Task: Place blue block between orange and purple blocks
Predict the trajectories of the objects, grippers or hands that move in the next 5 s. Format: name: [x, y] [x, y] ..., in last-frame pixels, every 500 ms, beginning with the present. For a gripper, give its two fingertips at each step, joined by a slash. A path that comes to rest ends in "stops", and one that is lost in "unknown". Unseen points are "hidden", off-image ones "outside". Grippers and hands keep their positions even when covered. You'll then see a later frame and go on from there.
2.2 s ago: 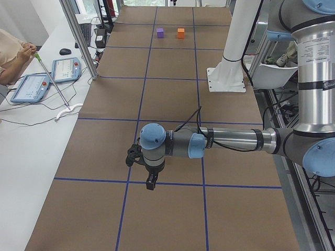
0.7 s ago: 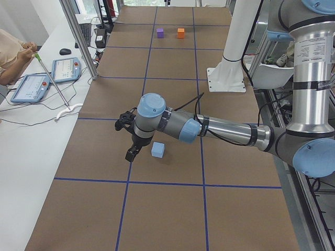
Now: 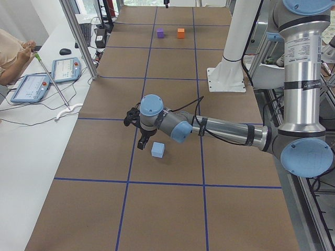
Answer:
light blue block: [158, 150] [158, 150] [158, 150] [157, 149] [156, 144] [155, 139] [154, 132] [158, 113] [161, 93] [164, 78] [164, 78]
robot's left gripper: [142, 147]/[151, 133] [154, 149]/[159, 135] [157, 153]/[162, 140] [158, 154]/[163, 142] [155, 153]/[161, 142] [153, 149]/[157, 141] [148, 125]/[152, 118] [156, 89]/[158, 83] [163, 78]/[163, 73] [165, 82]/[166, 75] [159, 75]/[160, 67]

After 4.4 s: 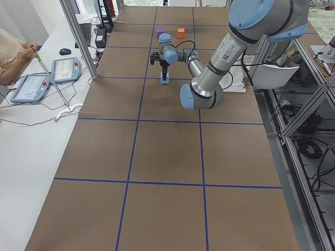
light blue block: [164, 78] [164, 78] [164, 78] [164, 78] [164, 78] [164, 78] [164, 78] [164, 77] [163, 76] [159, 63] [155, 42]
robot's left gripper: [165, 81]/[165, 75] [162, 78]/[163, 69] [150, 75]/[152, 65] [141, 100]/[144, 90] [137, 131]/[142, 121] [131, 172]/[141, 157] [136, 182]/[145, 165] [138, 183]/[147, 166] [139, 183]/[148, 166] [140, 185]/[149, 167] [144, 188]/[151, 170]
robot's right gripper: [164, 6]/[161, 1] [163, 7]/[160, 2] [157, 10]/[155, 5] [153, 24]/[153, 20] [155, 46]/[155, 40] [158, 65]/[159, 59] [163, 78]/[164, 70] [164, 81]/[165, 73] [163, 82]/[164, 76] [157, 69]/[158, 65] [153, 42]/[153, 38]

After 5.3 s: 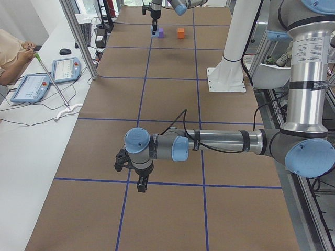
light blue block: [155, 32] [160, 31] [165, 30] [169, 29] [170, 31] [170, 32] stops
robot's right gripper: [156, 33]/[156, 29] [164, 31]/[164, 27] [168, 31]/[168, 28] [168, 33]/[168, 29] [168, 35]/[167, 31] [169, 36]/[168, 32] [170, 35]/[169, 32] [170, 35]/[169, 30] [167, 27]/[166, 23] [164, 9]/[163, 4] [167, 3]/outside

